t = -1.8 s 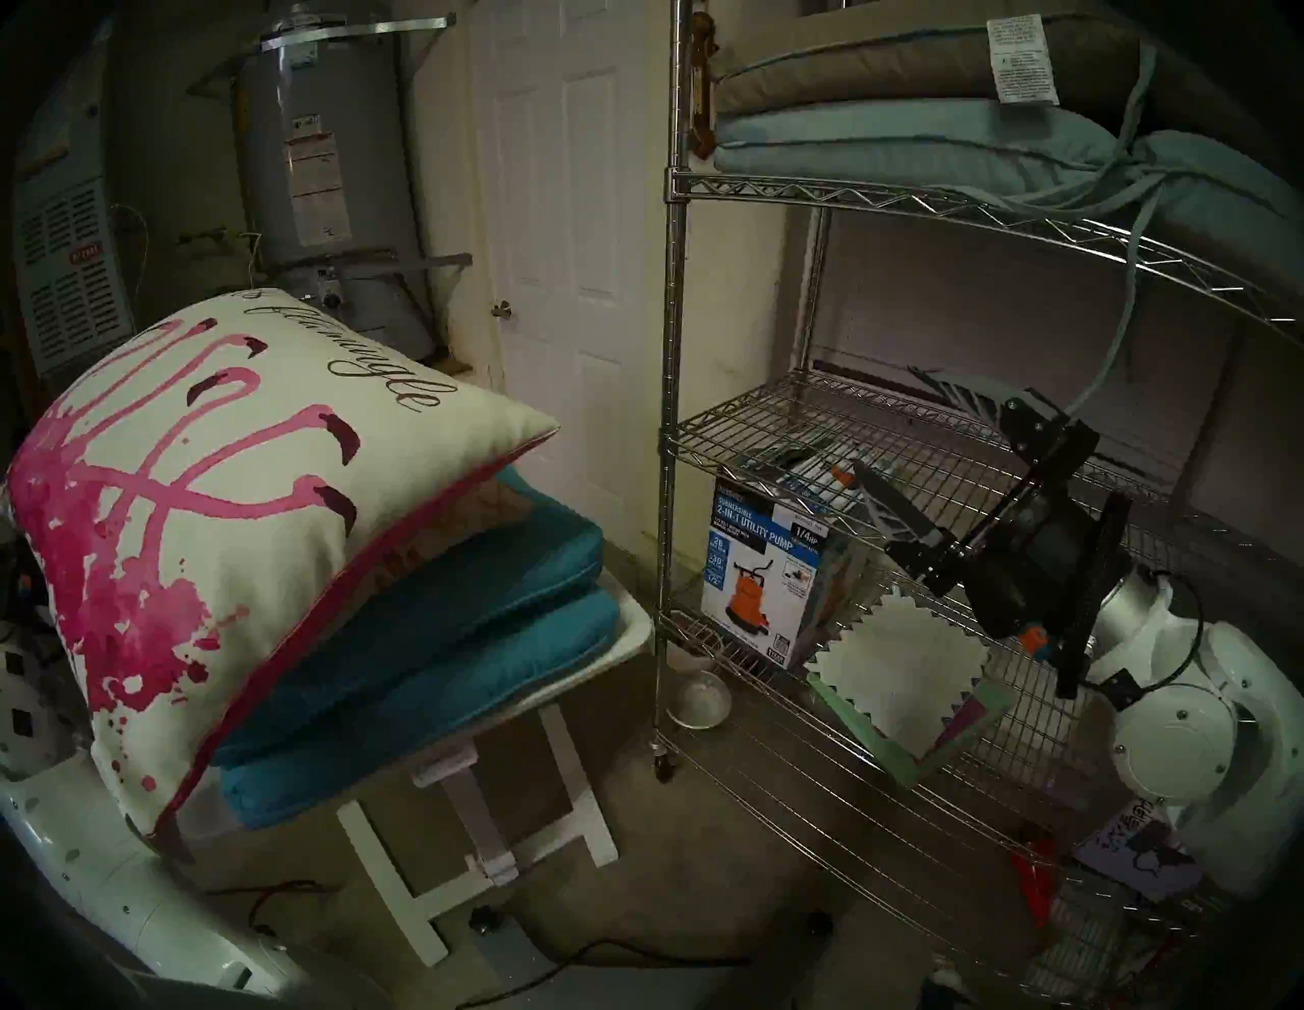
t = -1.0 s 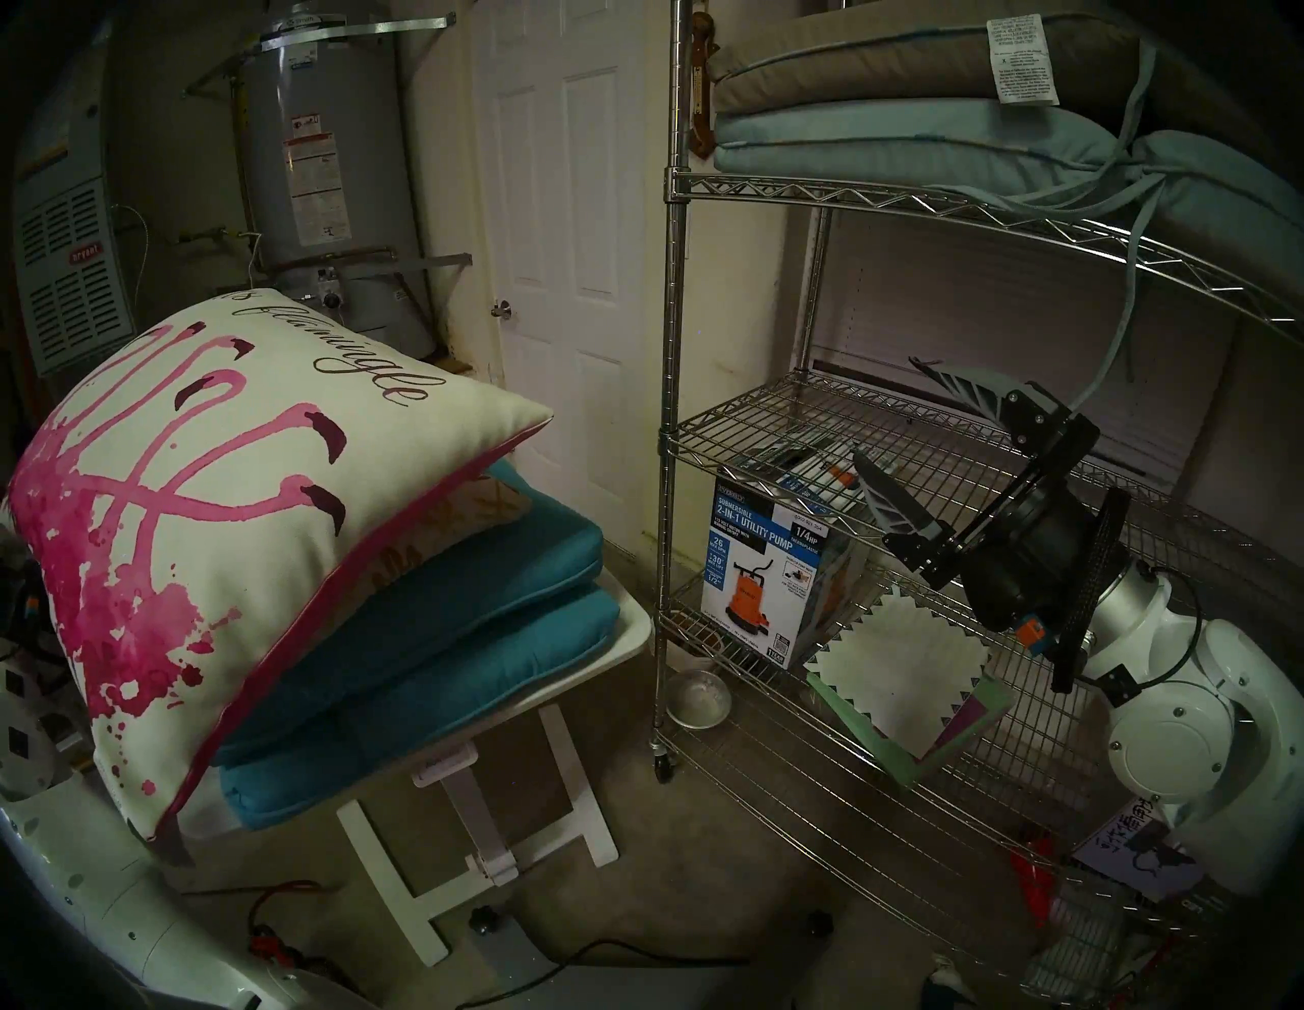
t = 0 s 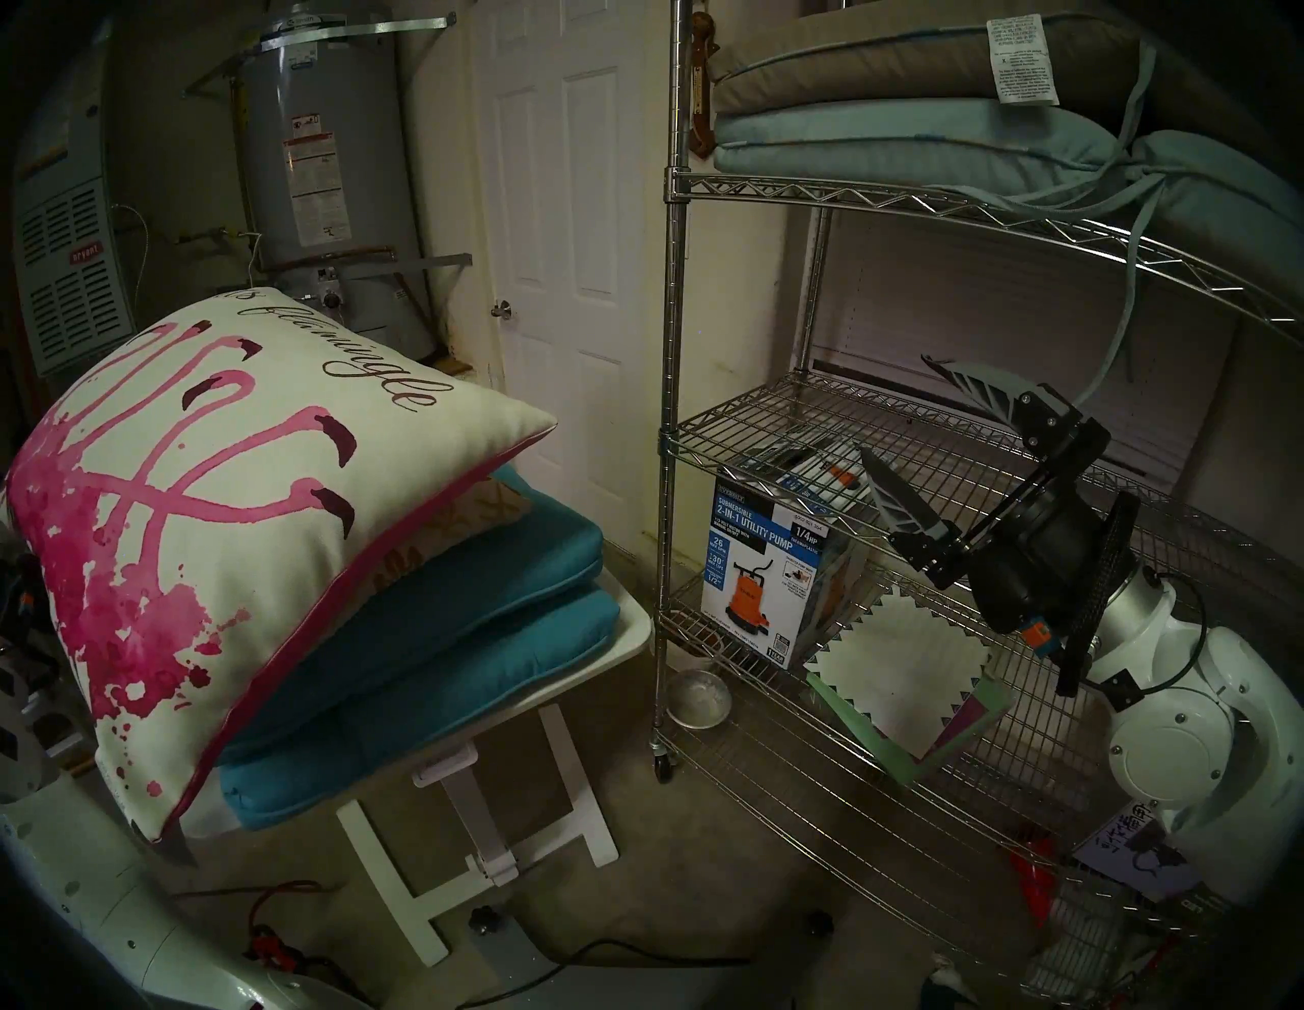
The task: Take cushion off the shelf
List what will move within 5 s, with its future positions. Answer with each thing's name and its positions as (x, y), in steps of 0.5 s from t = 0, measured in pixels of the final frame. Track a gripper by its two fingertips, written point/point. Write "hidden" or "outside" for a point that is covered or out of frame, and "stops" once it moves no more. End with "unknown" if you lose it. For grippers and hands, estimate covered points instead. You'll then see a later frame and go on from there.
flamingo print cushion: (247, 509) (247, 509) (251, 509) (252, 510) (247, 511) (233, 495) (231, 461) (229, 433) (217, 415) (223, 429) (241, 452)
robot's left gripper: outside outside outside outside/(81, 525) outside outside (89, 435)/(88, 437) (100, 385)/(101, 388) (105, 367)/(104, 370) (106, 359)/(106, 362) (98, 398)/(99, 400)
robot's right gripper: (938, 364)/(871, 448) (942, 369)/(874, 453) (946, 379)/(878, 462) (948, 388)/(880, 470) (951, 387)/(882, 469) (947, 389)/(879, 471) (948, 393)/(880, 473) (952, 401)/(886, 480) (956, 408)/(890, 486) (959, 420)/(892, 497) (957, 432)/(890, 508)

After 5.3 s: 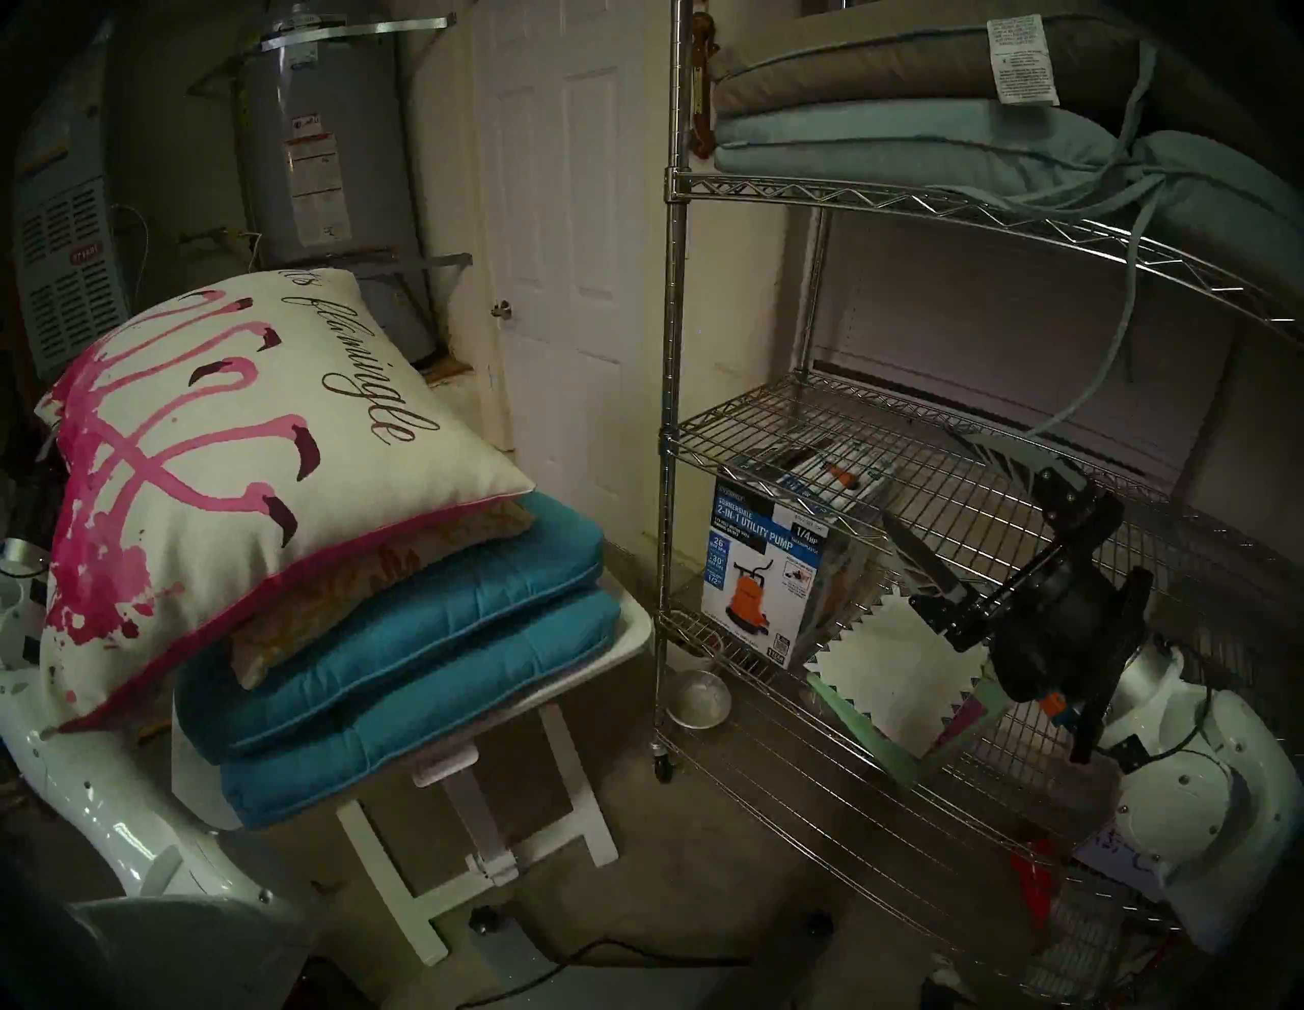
flamingo print cushion: (257, 468) (262, 474) (268, 481) (273, 487) (276, 487) (277, 486) (274, 485) (265, 485) (247, 487) stops
robot's left gripper: (96, 413)/(97, 415) outside/(112, 448) outside/(118, 466) (88, 440)/(120, 474) (88, 439)/(122, 474) (89, 431)/(119, 467) (90, 426)/(120, 463) outside/(97, 467) outside/(82, 507) outside/(84, 522) outside/(81, 530)
robot's right gripper: (958, 435)/(891, 512) (960, 440)/(893, 516) (956, 442)/(889, 518) (953, 443)/(886, 519) (956, 445)/(890, 520) (953, 450)/(887, 524) (953, 452)/(887, 525) (948, 456)/(884, 529) stops

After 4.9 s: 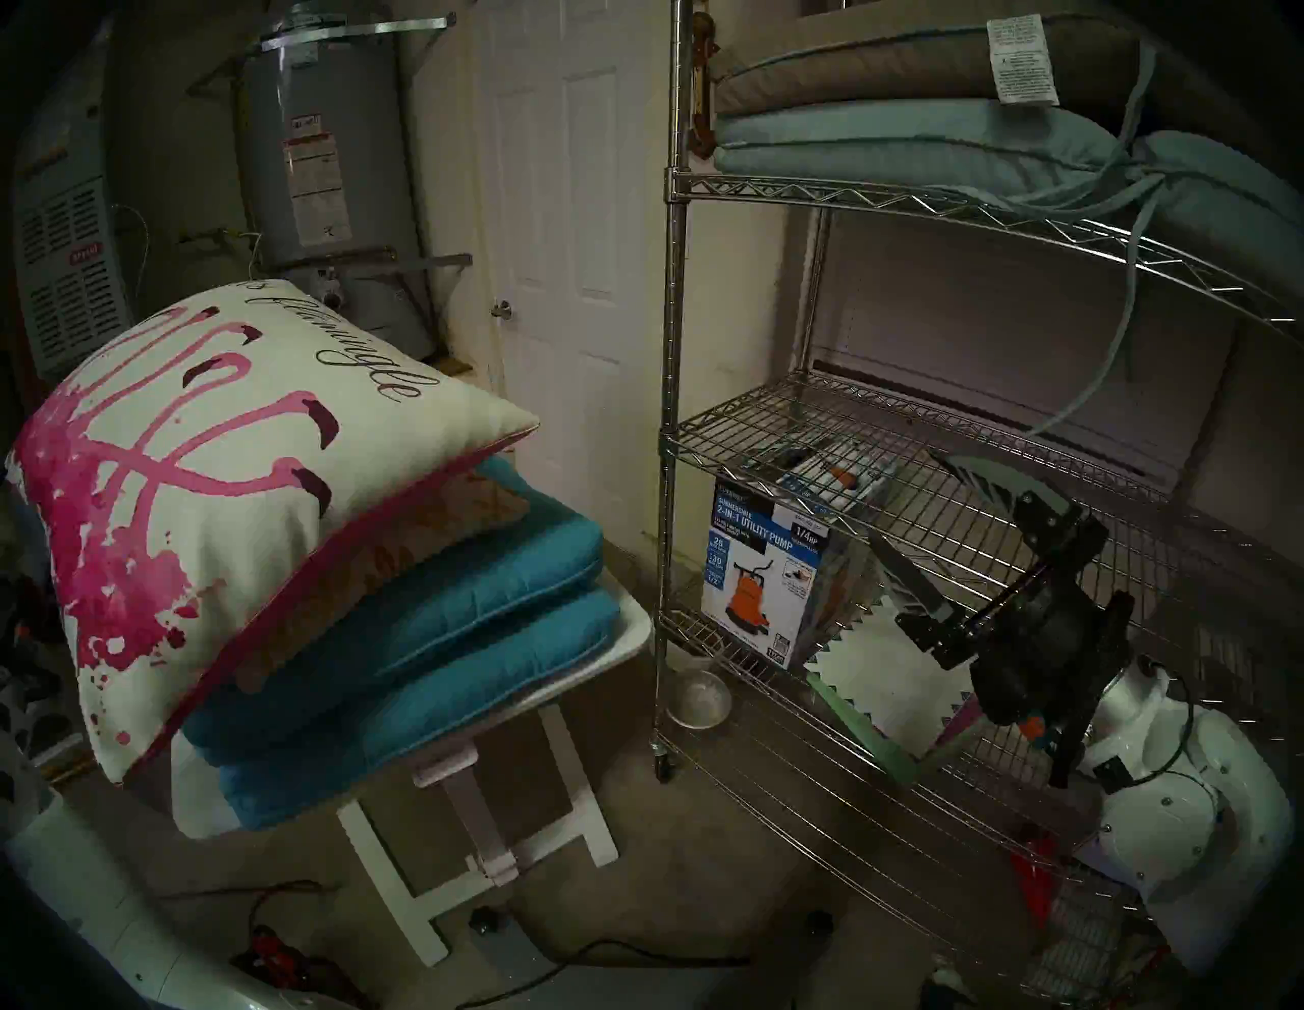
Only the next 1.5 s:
robot's right gripper: (941, 457)/(877, 531) (966, 447)/(896, 520) (994, 425)/(916, 498) (1000, 421)/(921, 493)

